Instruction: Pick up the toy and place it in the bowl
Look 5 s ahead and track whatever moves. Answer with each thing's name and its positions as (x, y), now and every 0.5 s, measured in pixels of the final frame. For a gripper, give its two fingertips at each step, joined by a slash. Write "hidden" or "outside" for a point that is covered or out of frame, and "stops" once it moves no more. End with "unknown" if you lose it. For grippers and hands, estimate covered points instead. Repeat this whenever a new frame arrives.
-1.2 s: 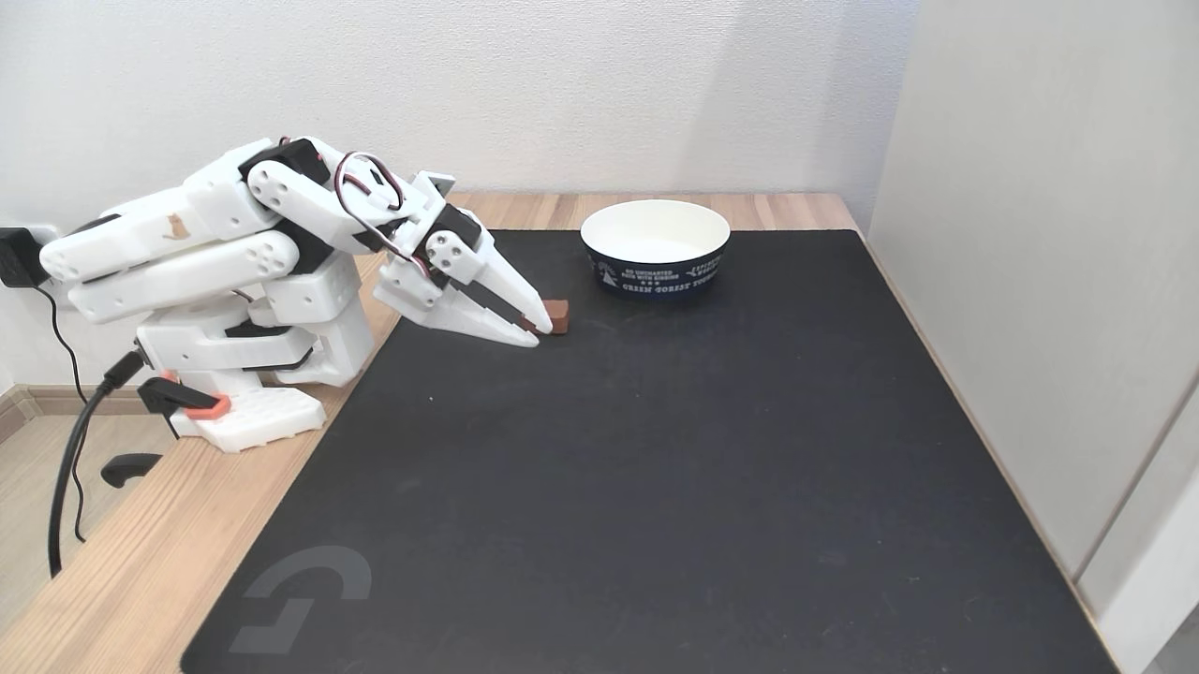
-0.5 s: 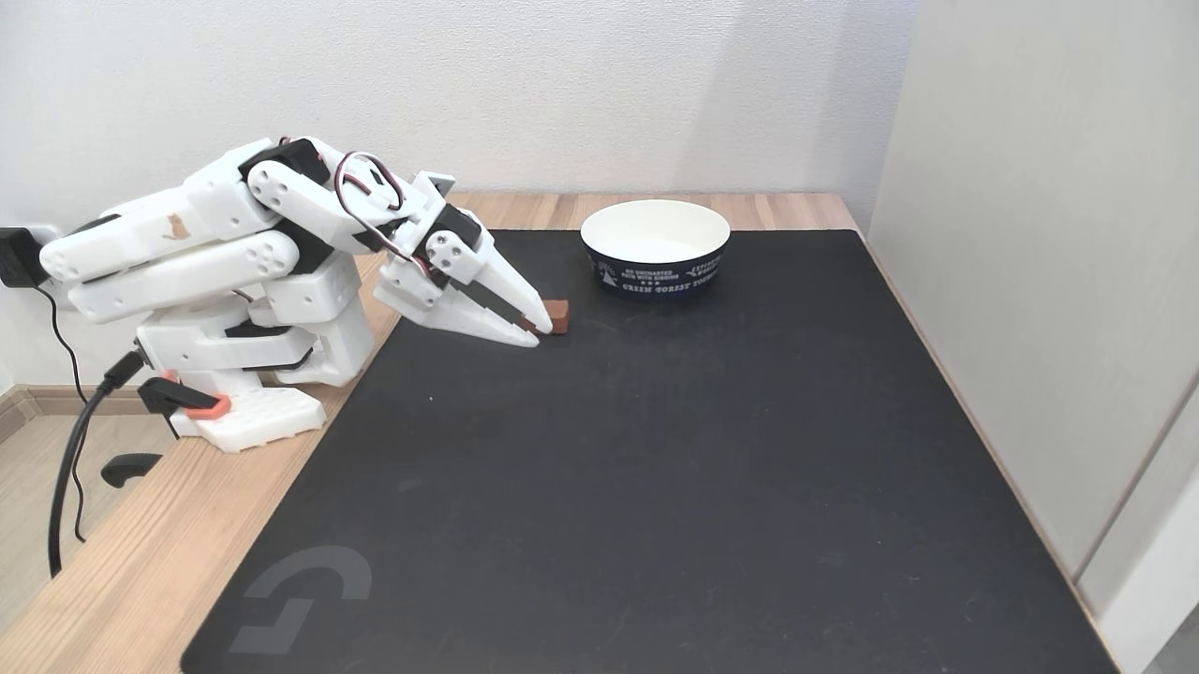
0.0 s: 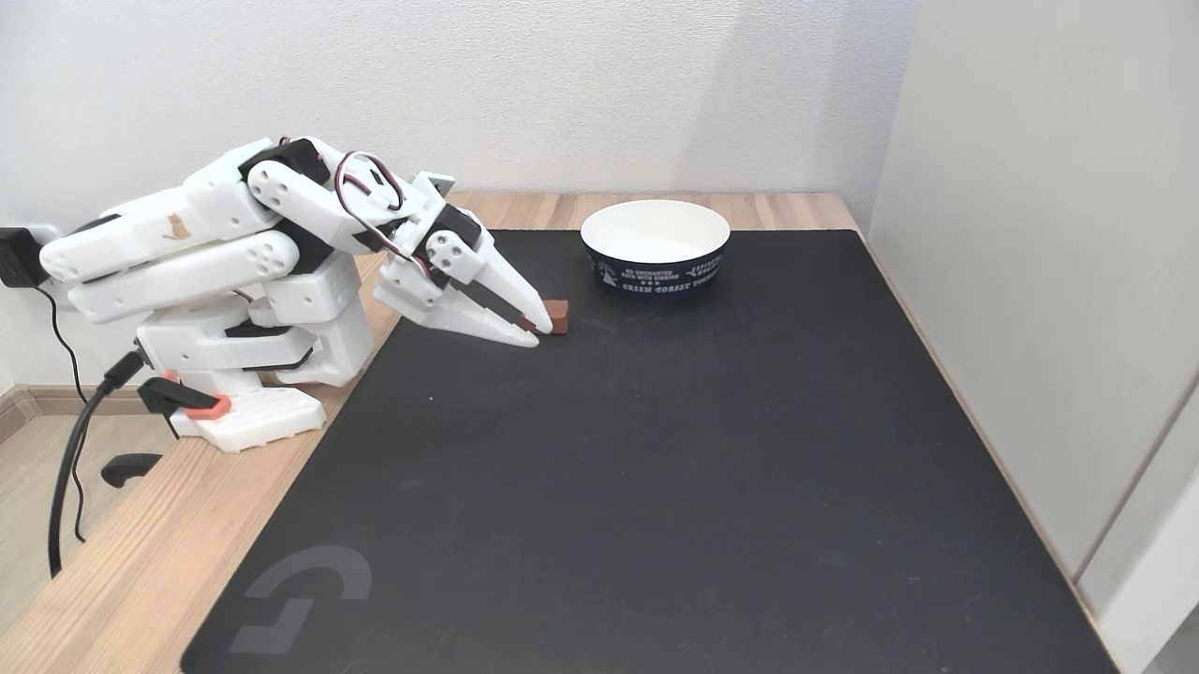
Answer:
gripper: (536, 342)/(537, 341) (534, 334)/(604, 248) (516, 325)/(585, 250) (490, 249)/(582, 226) (490, 280)/(579, 291) (491, 314)/(576, 333) (504, 329)/(588, 345) (504, 328)/(588, 345) (510, 320)/(594, 333) (512, 326)/(590, 338) (519, 327)/(546, 330)

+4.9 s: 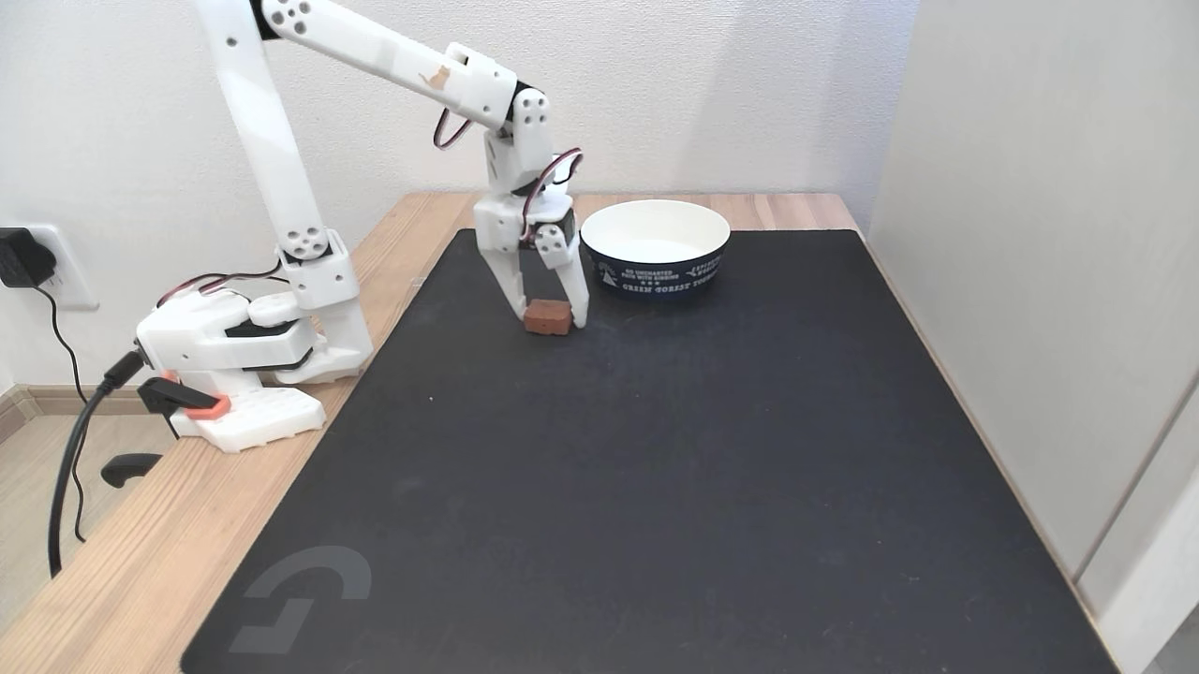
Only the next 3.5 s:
brown toy block: (547, 316) (569, 270) (592, 223) (627, 209) (681, 245) (691, 253) stops
gripper: (519, 327)/(546, 330) (520, 325)/(534, 327) (565, 259)/(576, 257) (627, 220)/(637, 217) (636, 234)/(692, 212) (641, 131)/(643, 129) (566, 307)/(566, 306) (543, 338)/(543, 337)

